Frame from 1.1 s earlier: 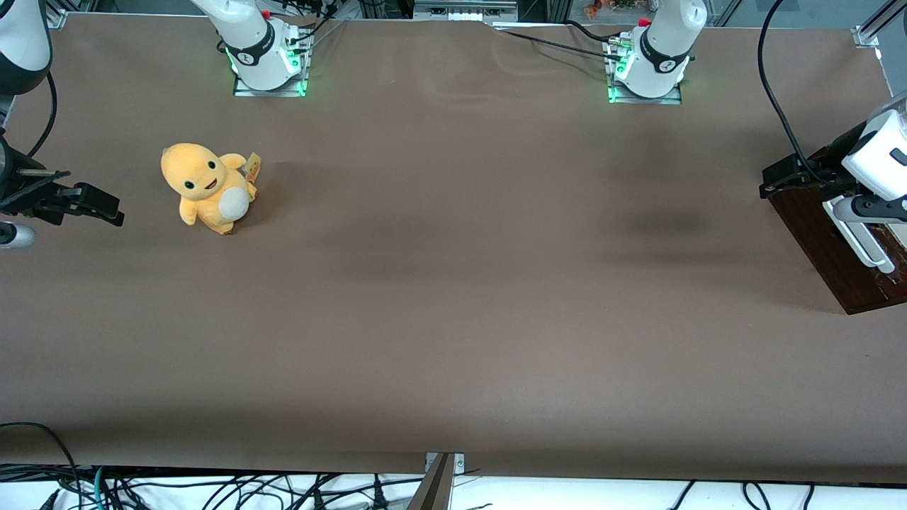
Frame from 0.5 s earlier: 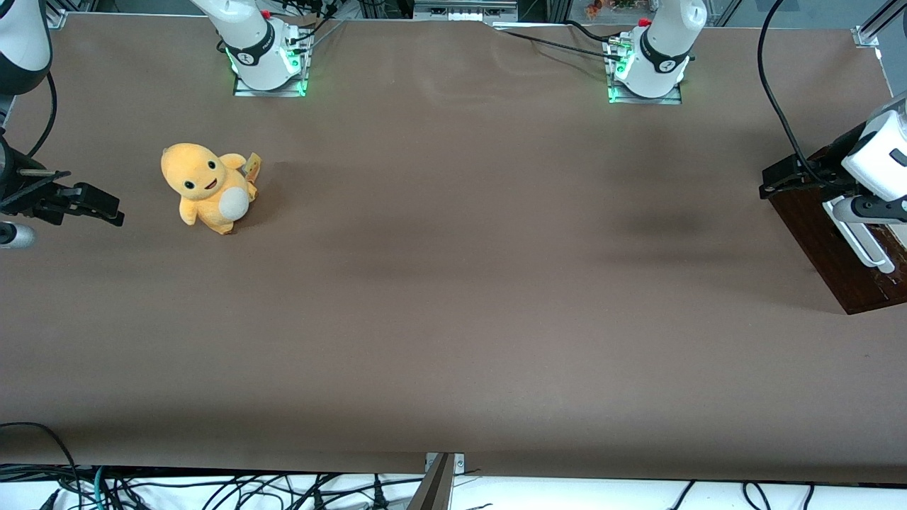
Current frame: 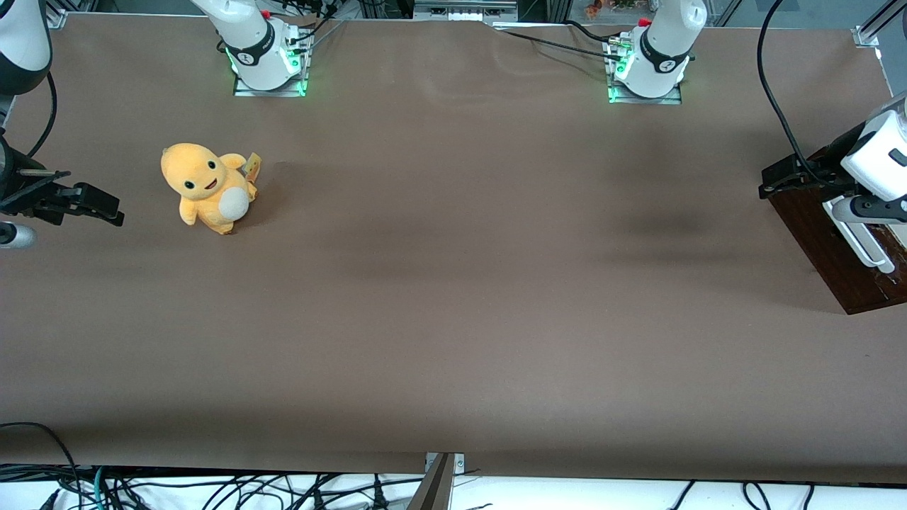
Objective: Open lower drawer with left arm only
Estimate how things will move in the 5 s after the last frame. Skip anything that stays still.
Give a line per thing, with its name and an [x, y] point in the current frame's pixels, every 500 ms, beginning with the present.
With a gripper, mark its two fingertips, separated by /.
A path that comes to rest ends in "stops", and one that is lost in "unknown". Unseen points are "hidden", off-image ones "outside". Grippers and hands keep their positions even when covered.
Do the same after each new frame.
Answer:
gripper: [762, 193]/[818, 195] [762, 193]/[818, 195] [762, 193]/[817, 195] [761, 193]/[817, 195] [743, 212]/[794, 206] [746, 223]/[799, 213] [776, 236]/[825, 229] [806, 238]/[852, 235] [844, 237]/[875, 236] [852, 238]/[864, 237] [834, 247]/[845, 247]

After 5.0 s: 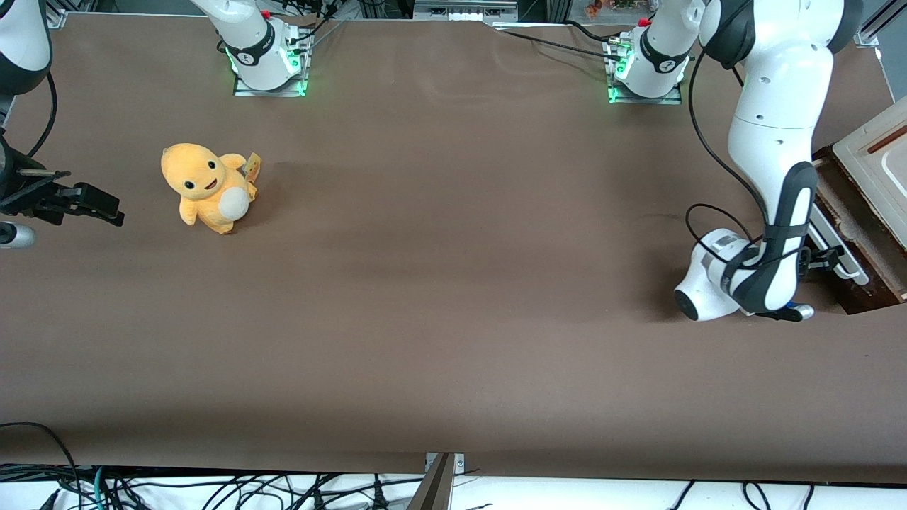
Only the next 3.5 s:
gripper: [832, 248]/[843, 248] [818, 252]/[828, 252] [804, 253]/[823, 253] [778, 265]/[819, 260] [710, 276]/[755, 261] [723, 277]/[770, 256] [781, 251]/[834, 244] [765, 190]/[822, 191]

